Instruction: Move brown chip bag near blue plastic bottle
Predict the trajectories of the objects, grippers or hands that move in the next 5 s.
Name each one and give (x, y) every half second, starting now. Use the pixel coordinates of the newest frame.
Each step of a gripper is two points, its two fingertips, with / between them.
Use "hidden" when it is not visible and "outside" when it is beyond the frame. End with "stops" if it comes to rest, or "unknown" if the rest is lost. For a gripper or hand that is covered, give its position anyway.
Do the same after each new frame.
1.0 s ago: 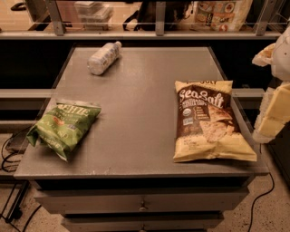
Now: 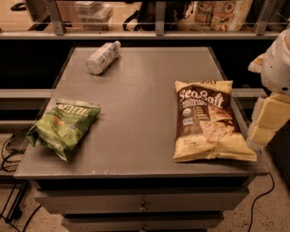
brown Sea Salt chip bag: (209, 121) (209, 121) (209, 121) (210, 121) (210, 121) (203, 116) (195, 110) (185, 103) (169, 90) (166, 75) (157, 74)
robot gripper with yellow fingers: (252, 145)/(250, 68) (242, 150)/(243, 79) (232, 155)/(233, 92) (224, 156)/(228, 102) (217, 150)/(219, 119) (209, 138)/(210, 109) (201, 125)/(200, 100) (190, 112)/(188, 88) (172, 97)/(171, 73) (168, 72)/(167, 63) (159, 72)/(159, 63)

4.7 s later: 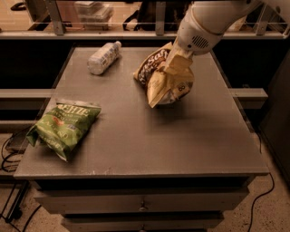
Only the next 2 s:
brown Sea Salt chip bag: (165, 75) (153, 73) (138, 67) (126, 60) (121, 56)
plastic bottle with blue label: (104, 58) (104, 58) (97, 56) (88, 54) (82, 52)
robot gripper with yellow fingers: (167, 72)/(167, 63) (155, 72)/(156, 63) (141, 66)/(141, 58) (128, 59)/(129, 52) (122, 55)/(124, 49)

